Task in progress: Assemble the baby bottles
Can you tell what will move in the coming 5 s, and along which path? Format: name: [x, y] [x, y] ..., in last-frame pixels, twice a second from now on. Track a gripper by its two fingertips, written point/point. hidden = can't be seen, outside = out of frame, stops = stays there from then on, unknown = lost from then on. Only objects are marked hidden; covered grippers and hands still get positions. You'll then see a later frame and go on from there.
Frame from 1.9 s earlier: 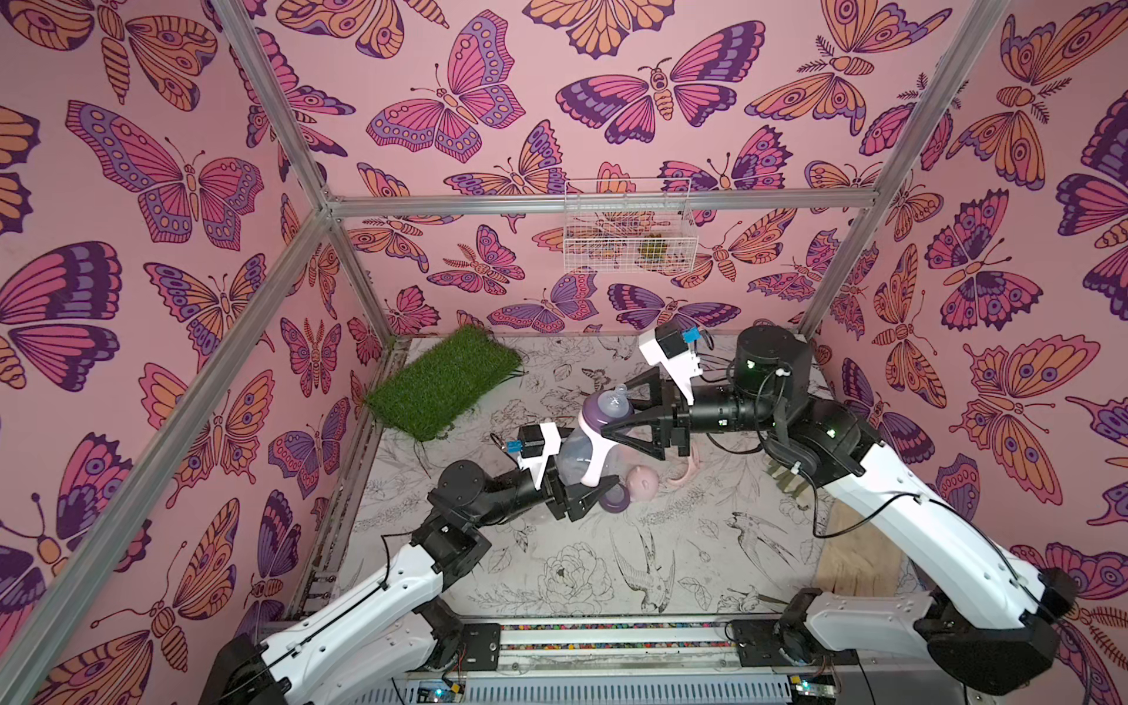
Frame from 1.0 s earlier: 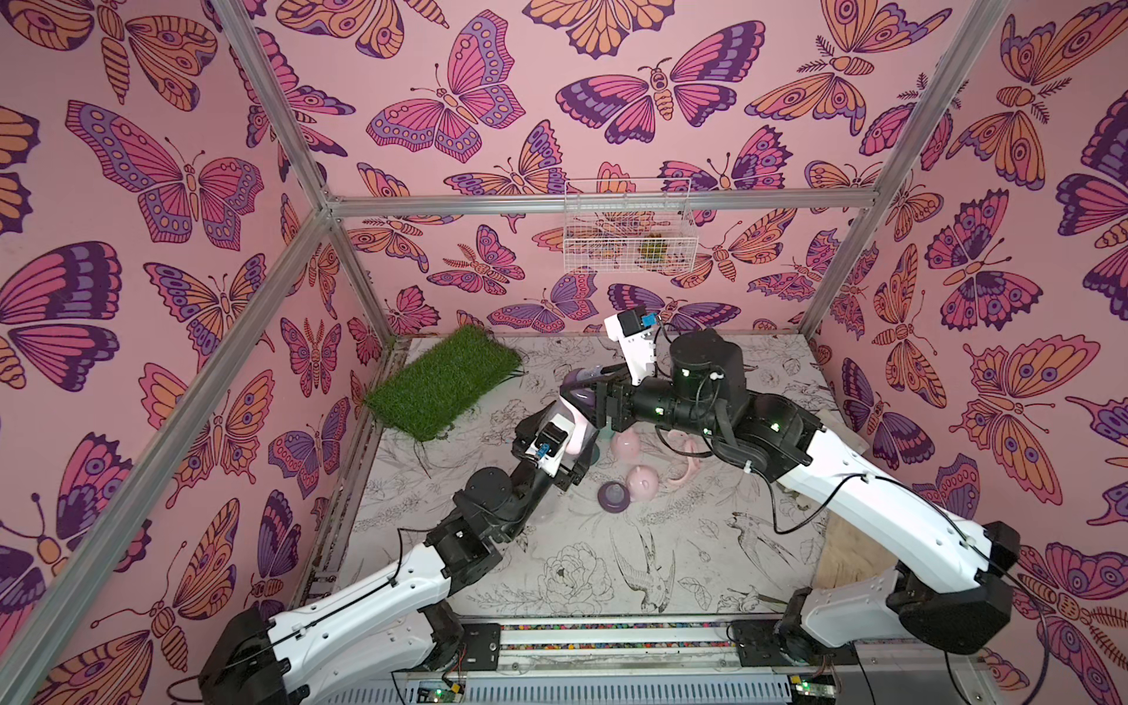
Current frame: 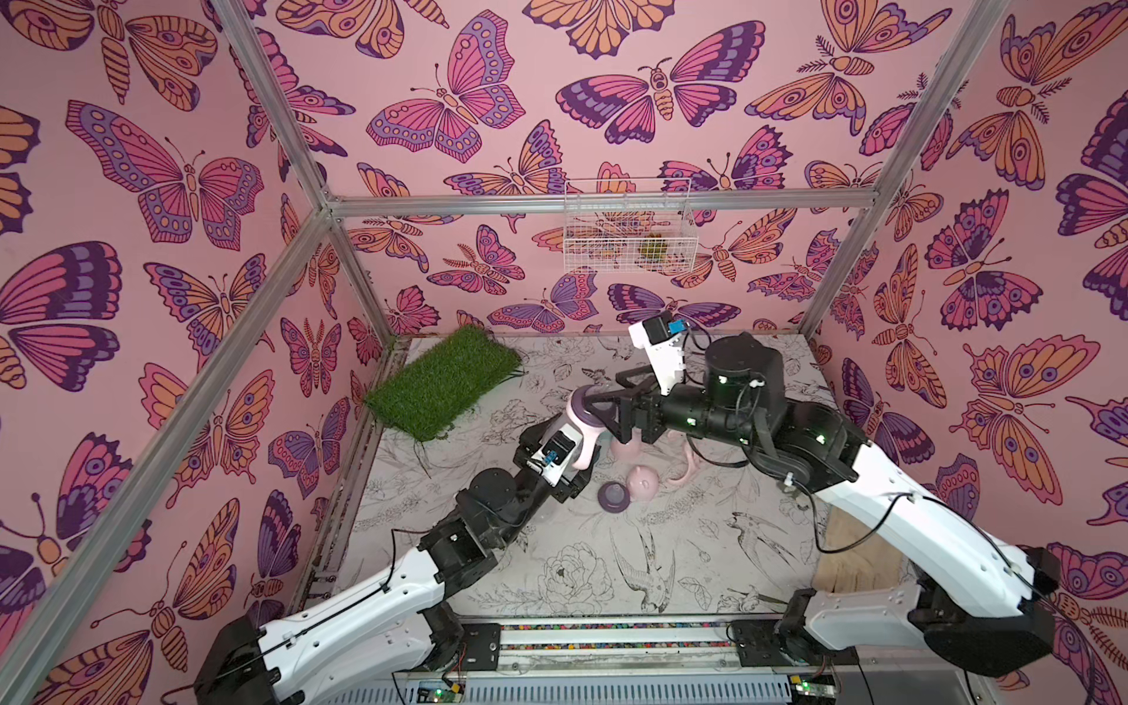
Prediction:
pink handle ring: [582, 423] [586, 433] [590, 438] [590, 439] [610, 429] [634, 418] [658, 398] [681, 386] [691, 388] stops
purple nipple collar: [589, 402] [597, 409] [603, 413] [604, 414] [622, 408] [643, 400] [665, 383] [686, 371] hidden hidden hidden
robot's left gripper: [562, 416]/[598, 445] [581, 428]/[611, 462] [594, 432]/[618, 469] [599, 435]/[620, 474] [581, 428]/[613, 472] [558, 427]/[597, 462] [547, 423]/[590, 456] [548, 425]/[590, 458] stops
robot's right gripper: [583, 401]/[615, 379] [584, 430]/[612, 395] [582, 431]/[603, 400] [585, 429]/[602, 401] [599, 422]/[621, 397] [627, 404]/[654, 387] [647, 382]/[677, 373] [678, 364]/[707, 361] [684, 367]/[712, 366] [681, 371]/[709, 370] [681, 377]/[709, 374]

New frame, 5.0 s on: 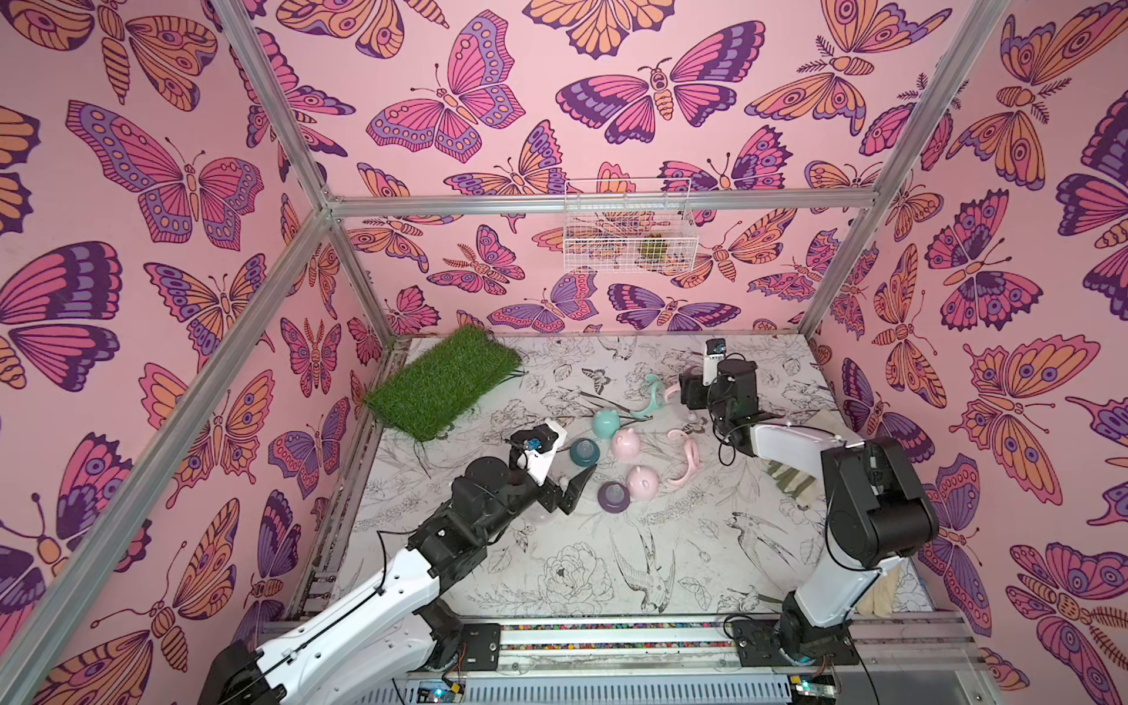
robot's right gripper: [681, 377]/[709, 374] [683, 371]/[723, 366] [658, 401]/[693, 388] [637, 478]/[667, 464] [633, 489]/[663, 476] [629, 488]/[660, 476] [629, 483]/[655, 473] [629, 468]/[653, 458] [649, 389]/[677, 381] [679, 355]/[707, 348] [689, 353]/[717, 347]

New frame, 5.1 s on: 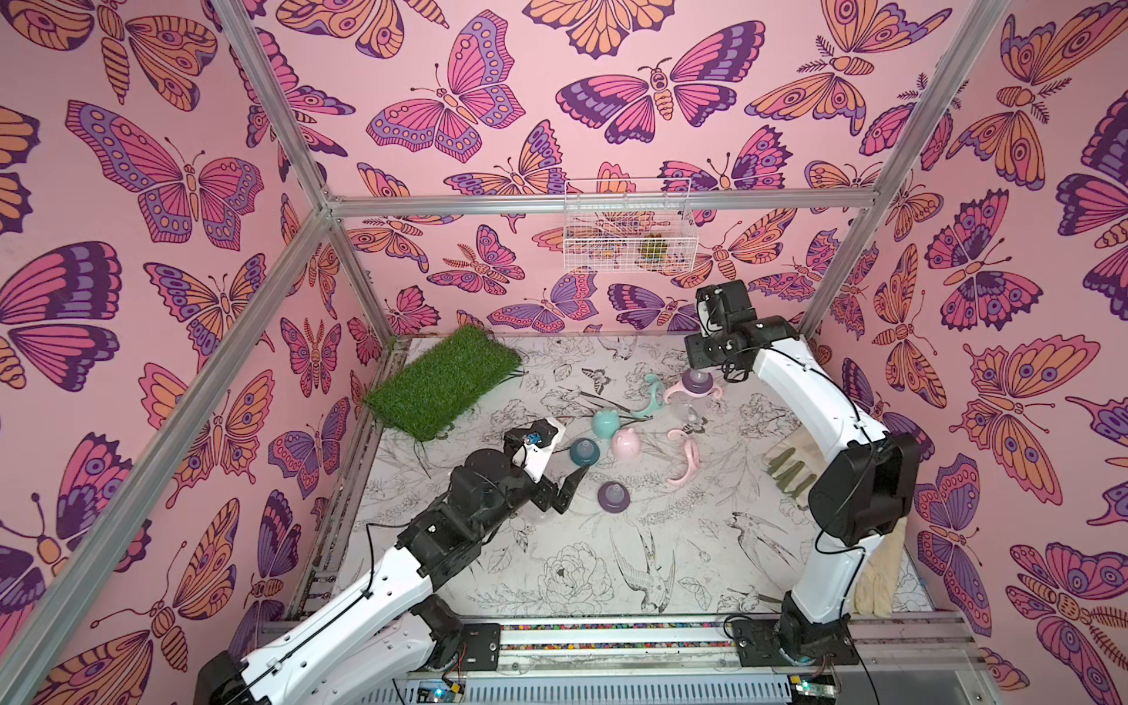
robot's left gripper: [547, 430]/[587, 464] [549, 433]/[589, 467] [550, 434]/[589, 469] [551, 435]/[590, 471] [553, 436]/[591, 472] [554, 435]/[592, 471] [586, 386]/[627, 415] [631, 351]/[669, 373] [656, 337]/[691, 357] [663, 347]/[696, 365] [670, 346]/[703, 363]
robot's right gripper: [691, 353]/[720, 347] [687, 362]/[714, 356] [686, 366]/[713, 361] [685, 370]/[712, 365] [681, 375]/[713, 369] [678, 369]/[712, 362] [697, 360]/[727, 358] stops

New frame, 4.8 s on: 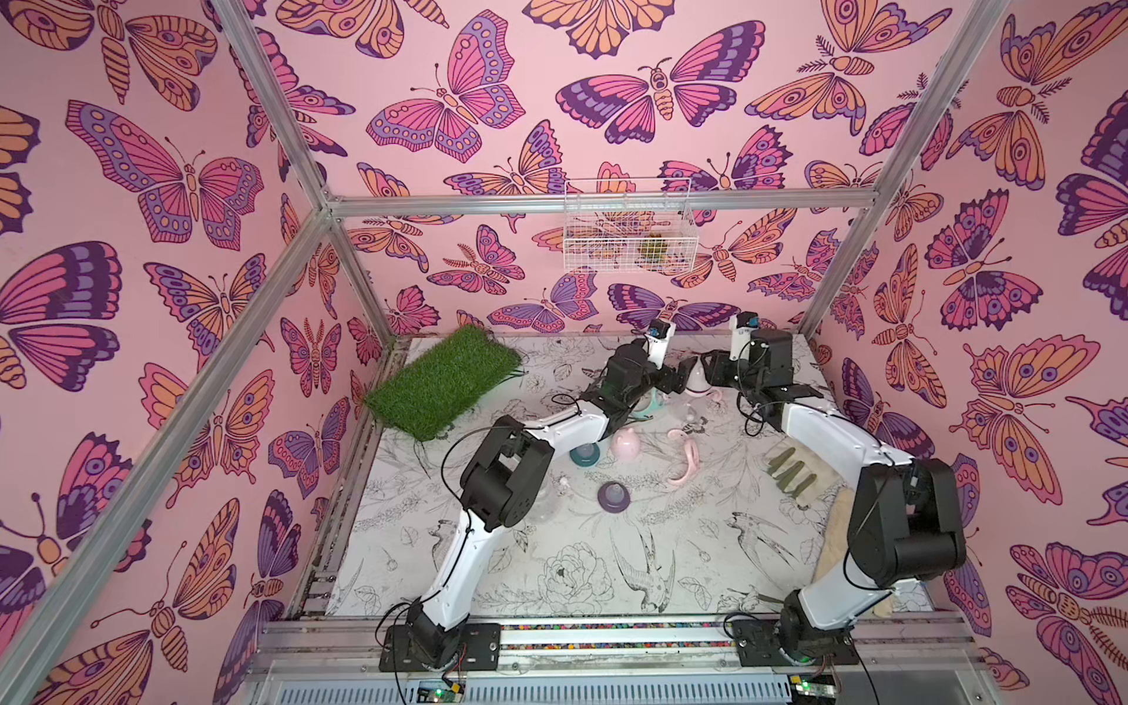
robot's left gripper: [667, 342]/[700, 360] [671, 349]/[704, 366] [672, 349]/[704, 366] [672, 350]/[703, 366] [673, 351]/[704, 368] [672, 353]/[702, 370] [673, 360]/[704, 378] [665, 361]/[696, 380] [656, 362]/[690, 384] [543, 316]/[591, 335] [474, 412]/[524, 421]
robot's right gripper: [703, 357]/[719, 359] [702, 357]/[715, 360] [703, 358]/[714, 360] [703, 358]/[713, 362] [704, 360]/[712, 363] [704, 359]/[712, 363] [699, 356]/[713, 361] [700, 353]/[719, 360] [697, 345]/[722, 351] [633, 375]/[666, 366] [551, 488]/[581, 459]

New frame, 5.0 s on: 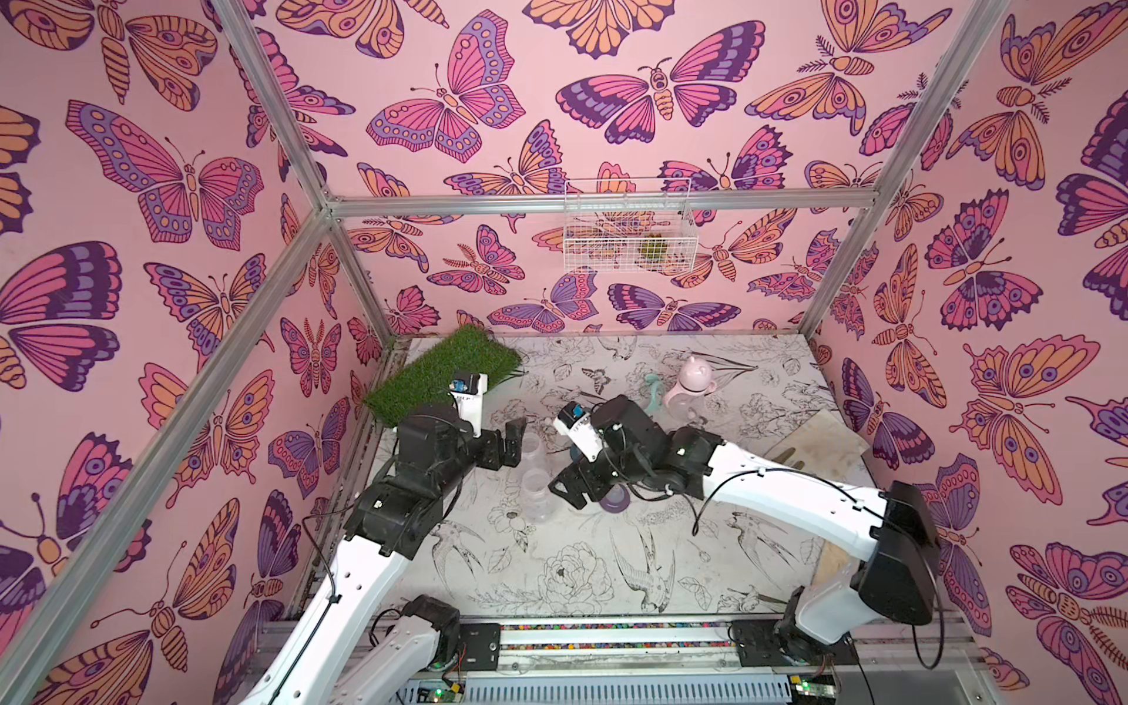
clear baby bottle: [538, 493] [538, 493] [538, 493] [538, 493] [559, 473] [580, 453] [590, 438] [586, 431] [589, 426] [589, 425] [578, 424]
robot's left gripper: [474, 412]/[524, 421] [461, 418]/[512, 423] [453, 419]/[504, 423] [458, 420]/[507, 424] [504, 418]/[543, 434] [561, 435]/[574, 475] [575, 431]/[594, 474] [583, 425]/[602, 467] stops
robot's right gripper: [551, 488]/[581, 459] [530, 505]/[564, 477] [518, 495]/[552, 471] [526, 487]/[545, 474] [570, 456]/[594, 443] [597, 417]/[615, 407] [585, 421]/[597, 412] [582, 414]/[592, 407] [585, 412]/[594, 404] [585, 412]/[594, 403] [589, 418]/[604, 402]

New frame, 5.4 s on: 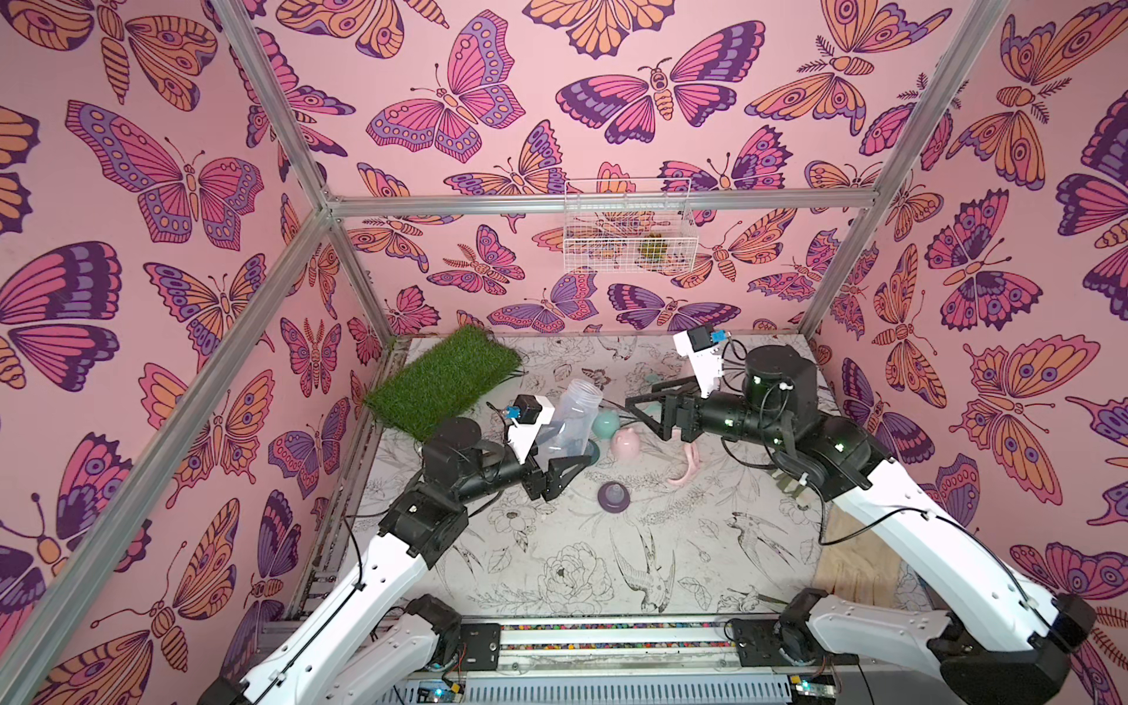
clear baby bottle: [569, 423] [560, 419] [555, 416] [555, 416] [555, 416] [560, 420] [587, 442] [604, 451] [603, 446] [601, 441] [601, 435]
pink handle ring: [682, 460] [682, 460] [682, 460] [683, 460] [687, 456] [693, 436] [693, 367] [634, 381] [613, 400] stops
robot's left gripper: [566, 426]/[589, 457] [547, 419]/[576, 446] [546, 420]/[575, 446] [545, 419]/[574, 446] [545, 420]/[574, 447] [547, 422]/[575, 449] [581, 447]/[601, 481] [598, 454]/[616, 491] [593, 448]/[615, 482] [591, 445]/[614, 479] [589, 438]/[614, 470]
robot's right gripper: [627, 402]/[652, 389] [688, 462]/[713, 464] [685, 477]/[698, 483] [682, 473]/[694, 480] [685, 478]/[691, 481] [706, 475]/[711, 477] [704, 391]/[708, 391] [656, 398]/[661, 396] [638, 413]/[643, 410] stops

